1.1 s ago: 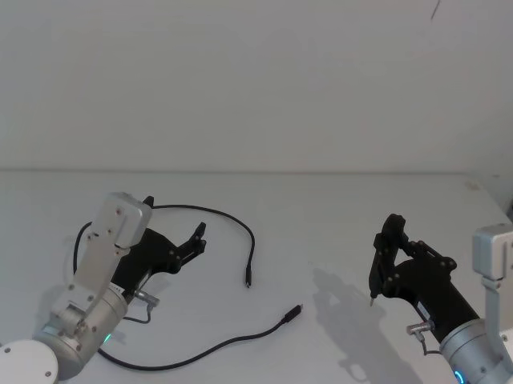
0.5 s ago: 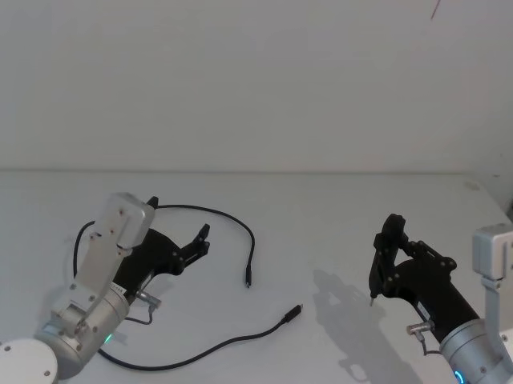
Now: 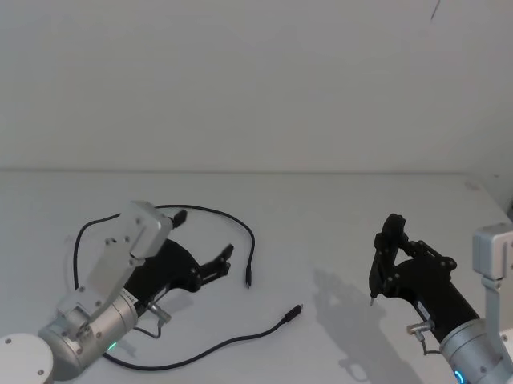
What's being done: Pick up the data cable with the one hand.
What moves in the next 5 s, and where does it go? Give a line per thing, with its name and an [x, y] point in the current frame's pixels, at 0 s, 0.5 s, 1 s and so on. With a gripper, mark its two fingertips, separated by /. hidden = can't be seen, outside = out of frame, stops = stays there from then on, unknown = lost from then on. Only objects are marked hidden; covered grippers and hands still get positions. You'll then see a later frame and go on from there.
black data cable: [180, 286] [180, 286] [180, 286] [180, 286] [181, 285] [185, 279] [190, 273] [195, 268] [198, 271] stops
black test pen: [384, 257] [384, 257] [384, 257] [384, 257] [384, 257] [384, 256] [384, 254] [383, 248] [377, 218] [364, 206] [352, 217]
robot's left gripper: [185, 214]/[229, 249] [214, 241]/[249, 284] [217, 272]/[243, 319] [214, 302]/[237, 349] [216, 326]/[236, 365] [225, 335]/[236, 353] [238, 321]/[240, 323] [251, 307]/[253, 310] stops
robot's right gripper: [381, 234]/[396, 231] [381, 234]/[396, 231] [381, 234]/[396, 231] [381, 234]/[396, 231] [381, 234]/[396, 231] [381, 234]/[396, 231] [381, 234]/[396, 231] [381, 234]/[396, 231] [378, 197]/[394, 194] [364, 176]/[379, 174] [349, 194]/[364, 191]

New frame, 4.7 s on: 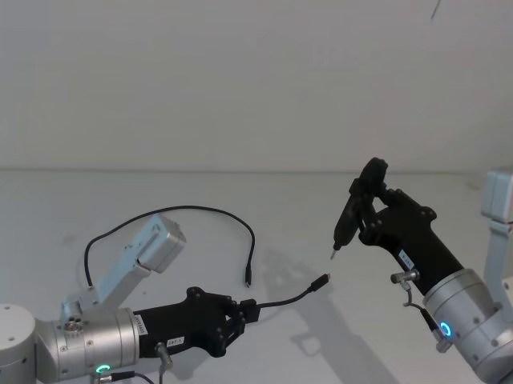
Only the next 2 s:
black test pen: [358, 206] [348, 224] stops
robot's right gripper: [358, 180]/[373, 177] [346, 199]/[361, 195] [342, 202]/[357, 198] [341, 201]/[355, 196] [340, 198]/[355, 193]

